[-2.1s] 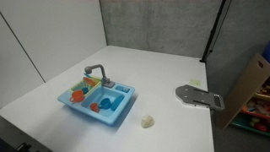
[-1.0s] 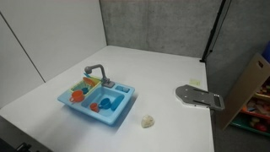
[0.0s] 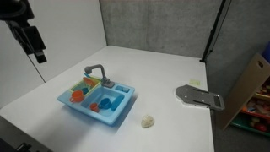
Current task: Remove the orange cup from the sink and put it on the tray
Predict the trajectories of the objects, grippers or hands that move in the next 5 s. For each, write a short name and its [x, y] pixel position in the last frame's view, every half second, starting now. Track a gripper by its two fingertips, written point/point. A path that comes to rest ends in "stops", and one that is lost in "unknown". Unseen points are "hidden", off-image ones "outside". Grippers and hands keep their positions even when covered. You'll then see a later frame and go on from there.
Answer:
gripper: [42, 62]/[31, 55] [44, 64]/[33, 56] [51, 67]/[39, 60] [62, 75]/[50, 68] [72, 80]/[61, 73] [78, 84]/[67, 77] [80, 86]/[70, 79] [79, 89]/[70, 82] [78, 92]/[69, 86] [78, 92]/[68, 86] [80, 93]/[70, 87]

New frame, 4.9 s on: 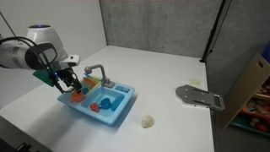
orange cup with handle: [77, 96] [79, 95] [81, 92] [83, 90] [84, 90] [88, 93] [96, 93] [104, 92] [110, 91] [115, 92] [122, 94]
gripper: [79, 92]/[70, 87] [80, 94]/[73, 90] [80, 92]/[78, 91] [82, 88]/[81, 87] [82, 87]/[81, 86] [86, 90]/[85, 90] [95, 91]/[94, 91] [105, 89]/[105, 88] [107, 88]/[106, 87] [111, 88]/[110, 87] [121, 90]/[121, 89]

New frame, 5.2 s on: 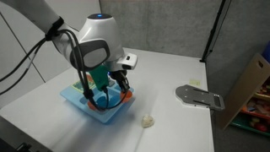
orange cup with handle: [126, 96] [134, 101] [138, 101] [137, 101] [137, 102] [138, 109] [139, 121] [139, 129] [139, 130] stops
gripper: [125, 92]/[124, 91] [132, 97]/[132, 96] [137, 97]/[136, 96] [135, 97]/[134, 97] [134, 98]/[133, 97] [136, 104]/[135, 104] [135, 117]/[134, 117] [135, 125]/[134, 124] [138, 128]/[133, 124] [144, 126]/[131, 117] [141, 120]/[129, 110]

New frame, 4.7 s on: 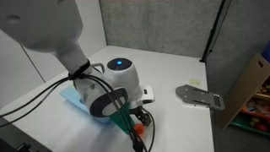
gripper: [145, 124]/[132, 114] [139, 119]/[127, 109] [133, 117]/[120, 106] [132, 111]/[116, 103] [132, 109]/[116, 103] [132, 109]/[115, 103] [127, 113]/[110, 107] [119, 112]/[100, 108] [107, 105]/[87, 101] [94, 92]/[72, 87] [83, 76]/[60, 70]

